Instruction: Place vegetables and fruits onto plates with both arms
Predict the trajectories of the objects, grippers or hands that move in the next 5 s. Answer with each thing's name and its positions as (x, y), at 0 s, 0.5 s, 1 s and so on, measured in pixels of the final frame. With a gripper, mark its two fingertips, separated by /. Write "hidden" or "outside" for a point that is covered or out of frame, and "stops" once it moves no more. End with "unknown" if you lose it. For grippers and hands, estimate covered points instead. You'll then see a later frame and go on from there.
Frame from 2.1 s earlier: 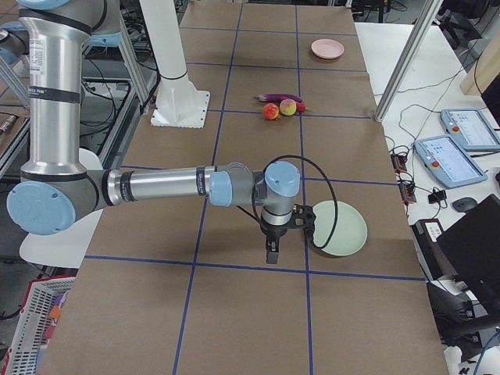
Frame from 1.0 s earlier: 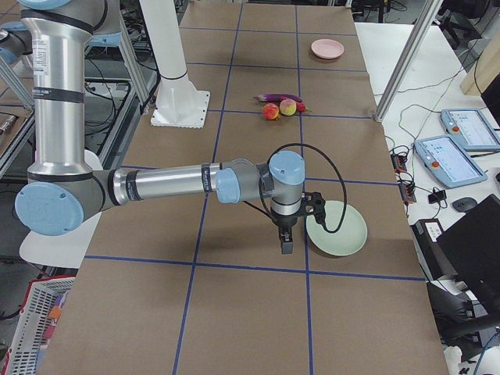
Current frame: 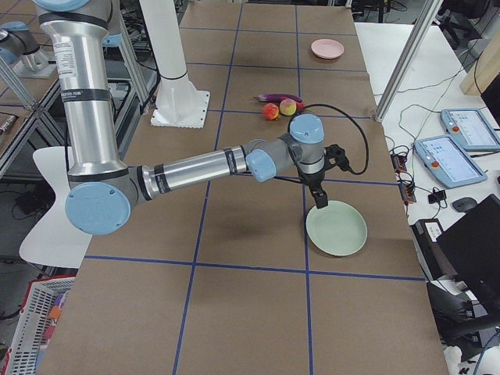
red pomegranate: (270, 112) (270, 112) (270, 112) (270, 112) (270, 112) (270, 113) (276, 119) (299, 150) (323, 182) (331, 203) (331, 217)
robot's right gripper: (309, 184)/(320, 204) (302, 135)/(316, 150) (284, 107)/(295, 119) (274, 99)/(280, 111) (270, 103)/(276, 113) (269, 108)/(276, 118) (272, 106)/(277, 115) (299, 119)/(306, 130) (322, 167)/(332, 180) (332, 205)/(342, 220) (337, 188)/(345, 208)

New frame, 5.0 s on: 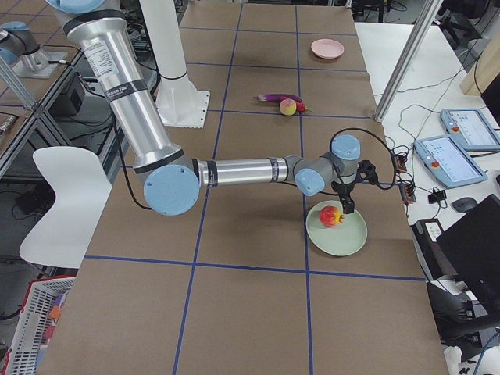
red pomegranate: (330, 216) (334, 219) (338, 222) (339, 223) (339, 223) (339, 223) (339, 223) (339, 223) (339, 223) (340, 224) (342, 228)
yellow-pink peach: (287, 107) (287, 107) (287, 107) (287, 107) (287, 107) (287, 107) (287, 107) (304, 123) (322, 140) (336, 158) (332, 176)
robot's right gripper: (336, 191)/(345, 211) (328, 142)/(333, 160) (308, 103)/(309, 117) (294, 95)/(295, 107) (290, 97)/(290, 108) (287, 98)/(288, 109) (287, 100)/(288, 110) (295, 99)/(296, 107) (317, 113)/(322, 122) (334, 156)/(343, 167) (329, 188)/(339, 200)

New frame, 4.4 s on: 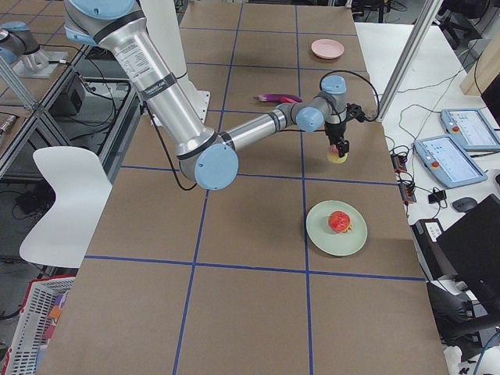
red pomegranate: (339, 223) (342, 227) (344, 232) (347, 236) (347, 239) stops
yellow-pink peach: (337, 154) (333, 172) (329, 191) (324, 209) stops
robot's left gripper: outside/(288, 2) outside/(289, 2) outside/(289, 2) outside/(289, 3) (295, 2)/(290, 7) (300, 15)/(296, 20) (300, 41)/(298, 46) (281, 74)/(280, 81) (268, 89)/(267, 98) (267, 96)/(267, 104) (268, 97)/(267, 105)
robot's right gripper: (332, 146)/(341, 156) (330, 184)/(341, 195) (325, 200)/(335, 213) (327, 200)/(337, 219) (324, 209)/(329, 233) (293, 216)/(297, 242) (285, 217)/(288, 243) stops

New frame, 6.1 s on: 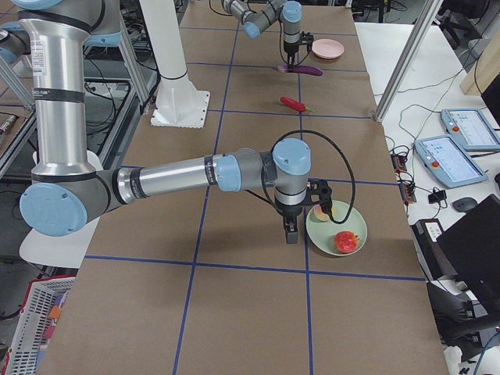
purple eggplant: (300, 70) (312, 58) (324, 46) (332, 38) (331, 41) stops
red chili pepper: (294, 104) (294, 104) (294, 104) (294, 104) (294, 104) (294, 104) (294, 104) (294, 104) (294, 104) (302, 92) (315, 73)
robot's left gripper: (288, 72)/(287, 76) (310, 40)/(309, 44) (324, 34)/(322, 37) (320, 42)/(318, 45) (321, 42)/(318, 50) (318, 49)/(317, 57) (301, 79)/(301, 87) (294, 97)/(294, 106) (293, 103)/(293, 113) (295, 107)/(295, 111) (311, 89)/(311, 92)

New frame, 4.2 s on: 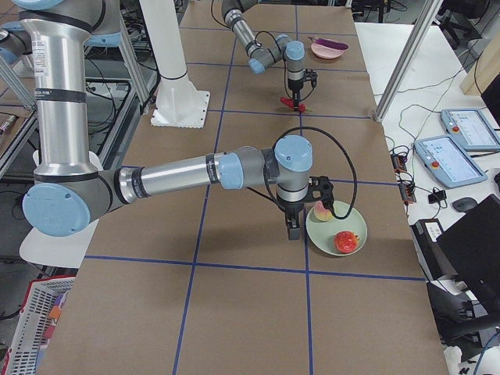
red chili pepper: (294, 104) (307, 84) (320, 65) (321, 50) stops
robot's left gripper: (294, 104)/(294, 113) (298, 104)/(298, 108) (319, 75)/(318, 78) (320, 52)/(319, 55) (318, 47)/(316, 53) (323, 33)/(321, 40) (317, 3)/(315, 9) outside/(291, 2) outside/(279, 3) outside/(275, 3) outside/(275, 0)

